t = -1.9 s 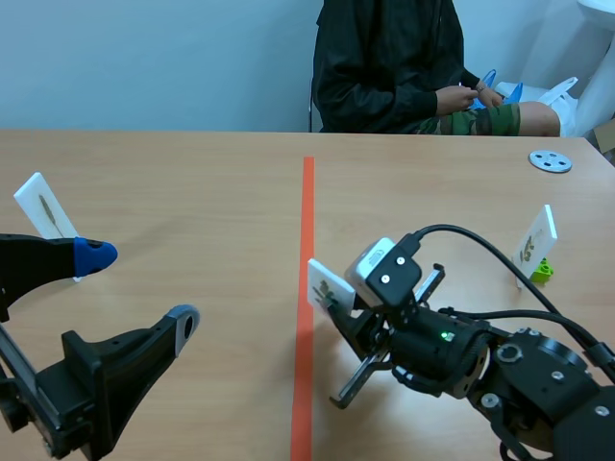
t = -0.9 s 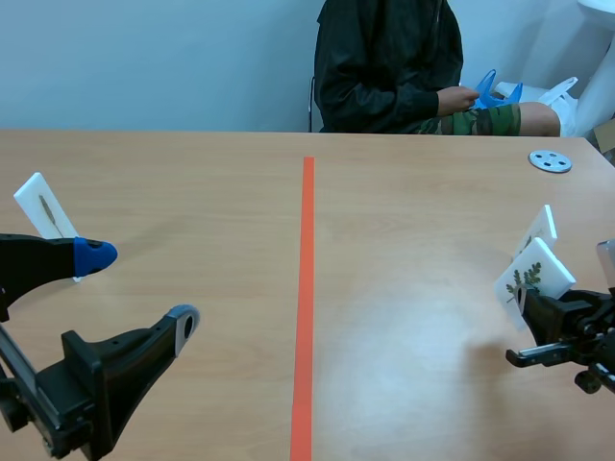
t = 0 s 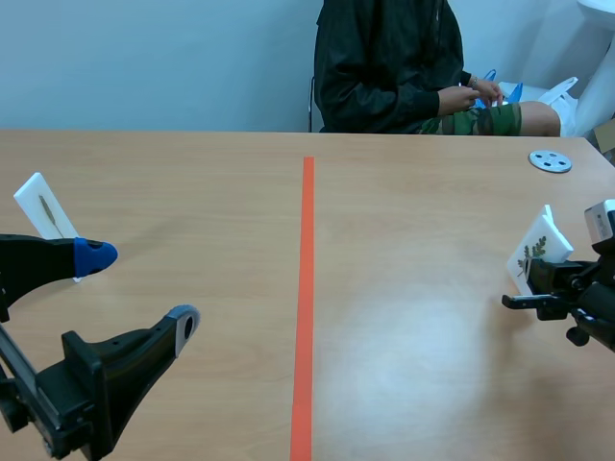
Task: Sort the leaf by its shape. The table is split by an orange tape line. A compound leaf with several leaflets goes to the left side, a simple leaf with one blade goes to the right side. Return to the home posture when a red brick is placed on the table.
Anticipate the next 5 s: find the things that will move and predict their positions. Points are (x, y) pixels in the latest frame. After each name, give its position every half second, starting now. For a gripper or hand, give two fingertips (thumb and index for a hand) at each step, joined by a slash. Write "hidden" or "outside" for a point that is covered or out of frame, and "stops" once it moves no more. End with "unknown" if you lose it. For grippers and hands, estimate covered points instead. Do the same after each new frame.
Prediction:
white card with lobed leaf and pink base: (540, 257) (543, 276) (537, 281) stops
white card with fern leaf and red base: hidden (499, 56) (473, 62) (473, 62) (477, 55) (470, 45) (430, 74) (338, 228) (312, 310) stops
human hand on the left: (480, 92)/(476, 98) (475, 85)/(481, 90) (459, 76)/(471, 81) (457, 74)/(469, 79) (460, 68)/(475, 68) (454, 62)/(471, 60) (431, 94)/(432, 105) (353, 226)/(318, 239) (336, 271)/(297, 287) (437, 111)/(429, 131) (467, 88)/(465, 98)
human hand on the right: (488, 104)/(500, 103) (512, 49)/(524, 45) (490, 53)/(501, 53) (491, 52)/(500, 59) (496, 67)/(500, 80) outside outside outside outside outside outside
robot's right gripper: (528, 264)/(532, 264) (532, 284)/(536, 285) (521, 282)/(546, 283) (511, 235)/(566, 232) (491, 187)/(572, 167) (409, 258)/(475, 217) (367, 292)/(425, 236) (379, 264)/(448, 225) (383, 263)/(453, 224) (385, 270)/(455, 227) (387, 273)/(457, 228)

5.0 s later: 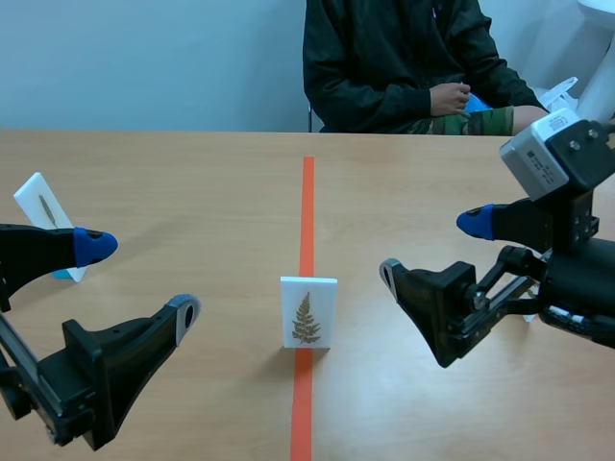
white card with fern leaf and red base: (308, 312) (308, 312) (308, 312) (308, 314) (305, 317) (303, 321) (357, 279) (466, 297) (499, 303) (533, 309) (553, 313)
human hand on the left: (469, 87)/(467, 96) (472, 88)/(471, 97) (472, 88)/(471, 97) (473, 88)/(472, 97) (473, 88)/(472, 97) (473, 87)/(472, 97) (477, 88)/(475, 97) (483, 90)/(482, 99) stops
robot's right gripper: (387, 274)/(457, 228) (361, 334)/(421, 281) (299, 349)/(352, 295) (263, 352)/(309, 301) (279, 344)/(304, 317) (296, 334)/(299, 330) (341, 292)/(344, 289) (444, 308)/(448, 306) (518, 300)/(523, 298) (528, 305)/(533, 304) (536, 317)/(541, 317)

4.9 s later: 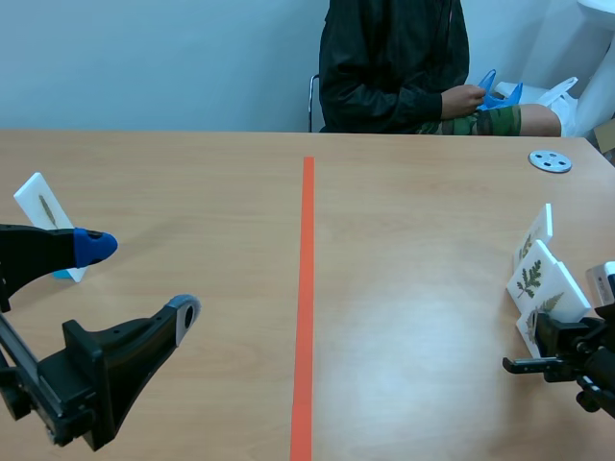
large white card with branching leaf: hidden hidden hidden (501, 39) (489, 46) (492, 49) (421, 75) (350, 101) (313, 274) (305, 287) (305, 287)
human hand on the left: (484, 90)/(482, 99) (484, 90)/(482, 99) (484, 90)/(482, 99) (472, 76)/(489, 75) (462, 71)/(483, 72) (466, 66)/(482, 79) (403, 98)/(415, 116) (340, 130)/(347, 154) (312, 283)/(259, 313) (312, 274)/(252, 305) (390, 188)/(359, 208)
human hand on the right: outside outside (506, 103)/(520, 95) (527, 18)/(519, 30) (517, 27)/(507, 38) (521, 33)/(512, 43) (533, 68)/(537, 82) (546, 104)/(562, 121) (548, 106)/(565, 124) (548, 106)/(565, 124) outside
robot's right gripper: (536, 317)/(541, 317) (528, 315)/(550, 314) (548, 283)/(587, 279) (505, 245)/(590, 214) (393, 252)/(462, 207) (367, 291)/(432, 235) (343, 309)/(415, 260) (338, 308)/(412, 251) (339, 309)/(413, 251) (342, 310)/(415, 251) (347, 307)/(421, 247)

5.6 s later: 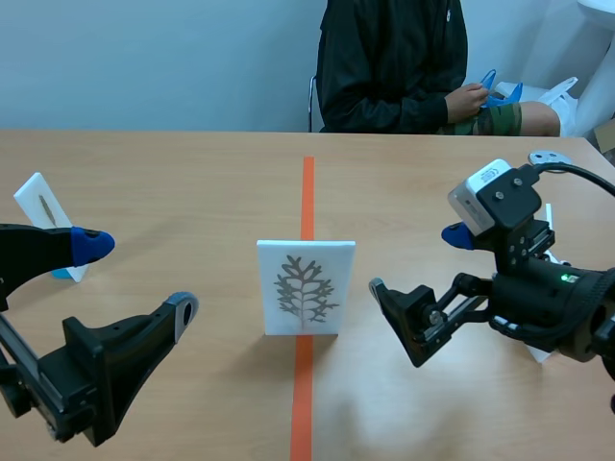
large white card with branching leaf: (305, 287) (305, 287) (305, 287) (304, 287) (304, 286) (313, 252) (381, 254) (432, 267) (473, 288) (514, 309) (537, 317)
human hand on the right: outside outside outside outside outside outside (510, 54)/(519, 55) (508, 61)/(515, 63) (505, 72)/(509, 77) (502, 84)/(502, 91) (501, 88)/(500, 96)
robot's right gripper: (375, 290)/(441, 242) (324, 313)/(381, 267) (282, 339)/(334, 285) (299, 319)/(317, 299) (306, 310)/(309, 307) (310, 279)/(314, 276) (366, 266)/(370, 264) (442, 300)/(446, 298) (500, 308)/(504, 306) (500, 336)/(504, 335) (514, 340)/(521, 339)

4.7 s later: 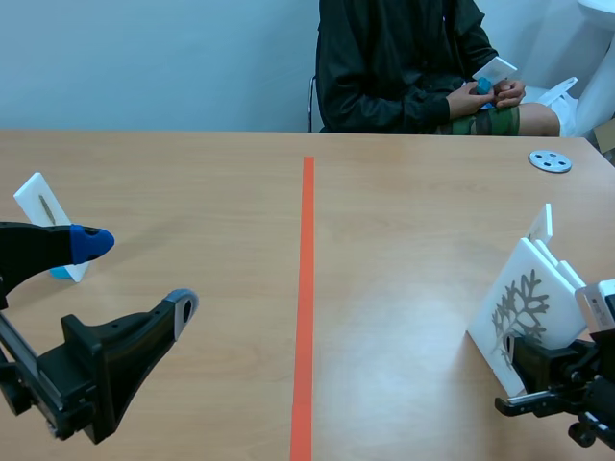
large white card with branching leaf: (530, 318) (541, 317) (548, 316) stops
small white card with broad leaf: (494, 73) (493, 74) (493, 73) (494, 73) (494, 73) (494, 73) (494, 73) (491, 70) (478, 58) (408, 163) (338, 268)
human hand on the left: (477, 84)/(494, 93) (477, 84)/(495, 93) (477, 84)/(494, 93) (477, 84)/(494, 93) (477, 84)/(494, 93) (477, 84)/(494, 93) (477, 84)/(494, 93) (474, 81)/(492, 90) (460, 71)/(481, 77) (404, 164)/(399, 178) (347, 257)/(317, 279)
robot's right gripper: (508, 341)/(512, 340) (521, 334)/(543, 331) (534, 320)/(581, 317) (527, 246)/(576, 236) (511, 192)/(593, 158) (443, 229)/(511, 182) (381, 252)/(455, 203) (342, 273)/(425, 227) (331, 282)/(418, 231) stops

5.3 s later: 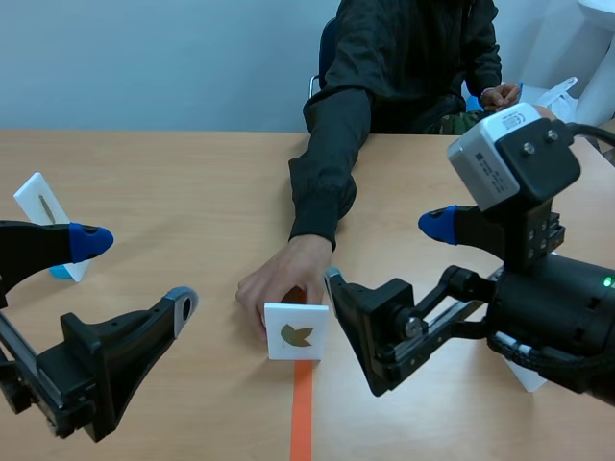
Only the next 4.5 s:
small white card with broad leaf: (296, 331) (295, 331) (295, 331) (295, 331) (295, 331) (295, 332) (294, 333) (283, 322) (218, 269) (88, 270)
red and green toy brick: hidden hidden hidden hidden hidden hidden hidden hidden (519, 46) (493, 80)
human hand on the left: (313, 313)/(268, 339) (441, 133)/(431, 159) (480, 74)/(488, 90) (480, 82)/(488, 90) (483, 84)/(491, 92) (487, 85)/(494, 94) (490, 85)/(496, 94) (490, 85)/(495, 95) (486, 84)/(497, 94) (478, 84)/(500, 100)
human hand on the right: (498, 99)/(505, 101) (494, 99)/(501, 102) (481, 85)/(478, 100) (483, 85)/(478, 98) (513, 84)/(517, 94) outside outside outside (515, 36)/(532, 34) (491, 70)/(504, 85)
robot's left gripper: (104, 240)/(180, 287) (106, 246)/(182, 299) (142, 282)/(201, 331) (211, 304)/(258, 363) (240, 304)/(281, 364) (268, 302)/(314, 363) (279, 316)/(298, 340) (288, 327)/(288, 327) (208, 252)/(208, 252) (61, 263)/(62, 263)

